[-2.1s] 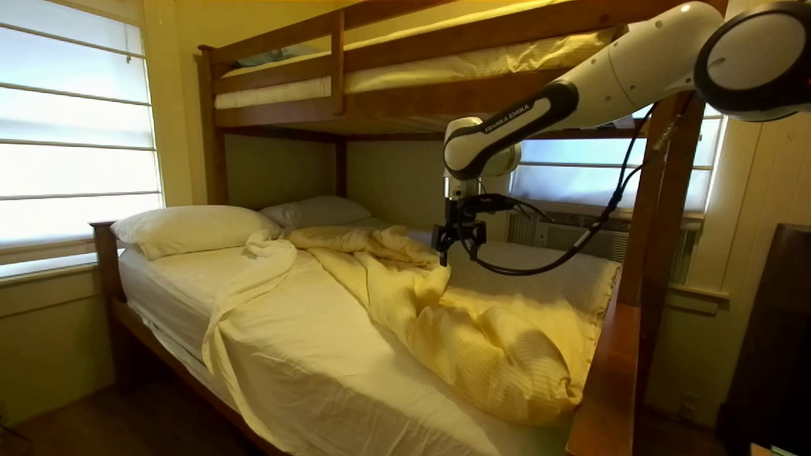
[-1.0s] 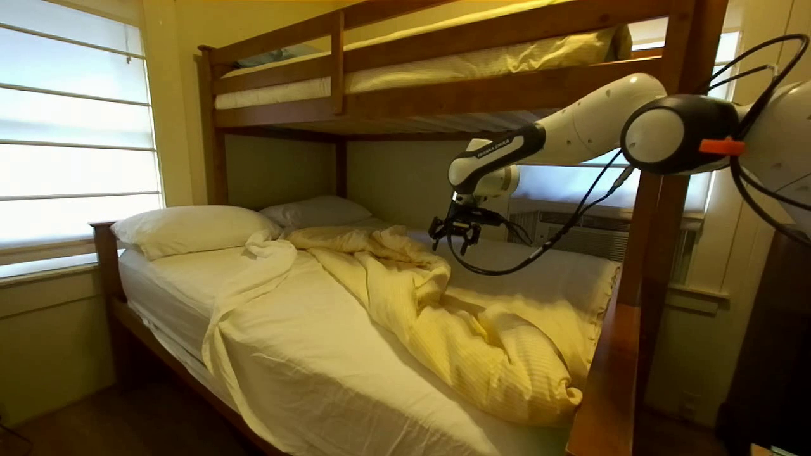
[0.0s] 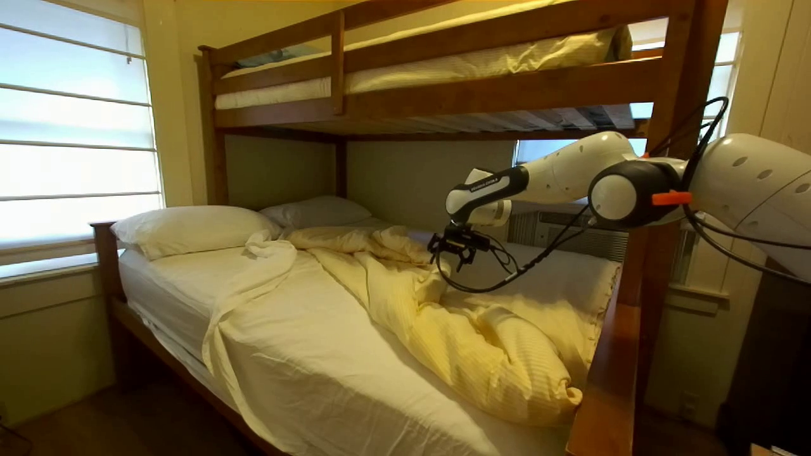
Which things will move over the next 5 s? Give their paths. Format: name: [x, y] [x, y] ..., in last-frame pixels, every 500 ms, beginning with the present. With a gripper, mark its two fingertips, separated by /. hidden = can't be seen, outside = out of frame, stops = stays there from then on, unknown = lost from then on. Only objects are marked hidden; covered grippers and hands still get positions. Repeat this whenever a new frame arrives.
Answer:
yellow striped blanket: [466, 310] [466, 310] [466, 310] [464, 309] [461, 308] [456, 310] [452, 313] [446, 315] [440, 318] [435, 322] [432, 324]
gripper: [458, 271]/[433, 263] [452, 284]/[433, 277] [440, 287]/[433, 284] [428, 271]/[427, 271] [377, 248]/[376, 247] [345, 252]/[343, 252] [335, 248]/[333, 248] [288, 256]/[286, 256] [279, 265]/[278, 266] [224, 276]/[211, 285] [213, 272]/[196, 284]

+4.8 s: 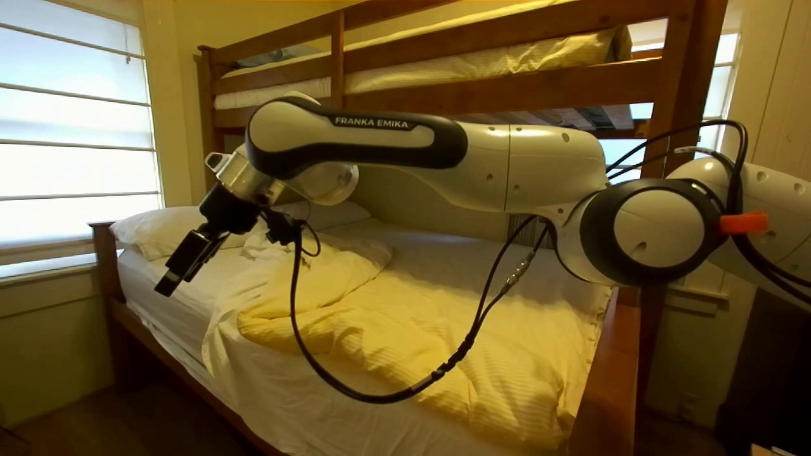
gripper: [185, 279]/[165, 292] [285, 243]/[273, 251] [362, 226]/[347, 233] [378, 267]/[361, 272] [372, 299]/[368, 300] [343, 319]/[342, 319] [357, 292]/[356, 292] [387, 268]/[387, 268] [397, 296]/[397, 297] [401, 339]/[401, 339] [378, 354]/[377, 354]

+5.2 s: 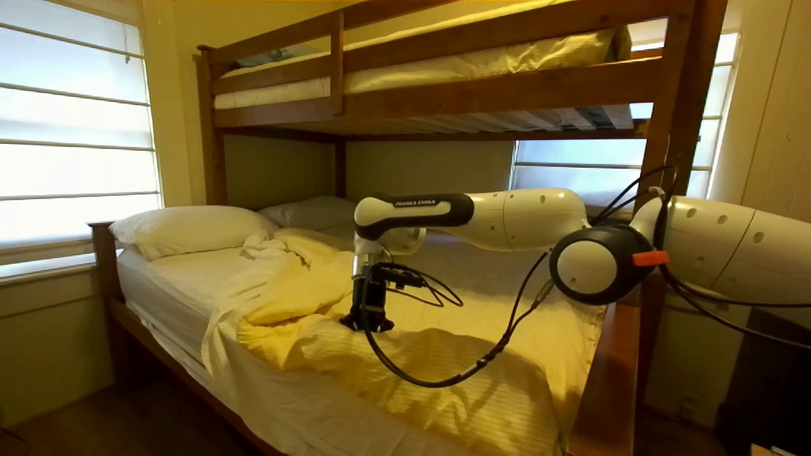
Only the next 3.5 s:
gripper: [368, 365]/[368, 365] [357, 376]/[356, 376] [364, 360]/[363, 360] [401, 307]/[401, 307] [423, 257]/[420, 257] [431, 211]/[412, 214] [436, 171]/[406, 172] [436, 168]/[407, 169]

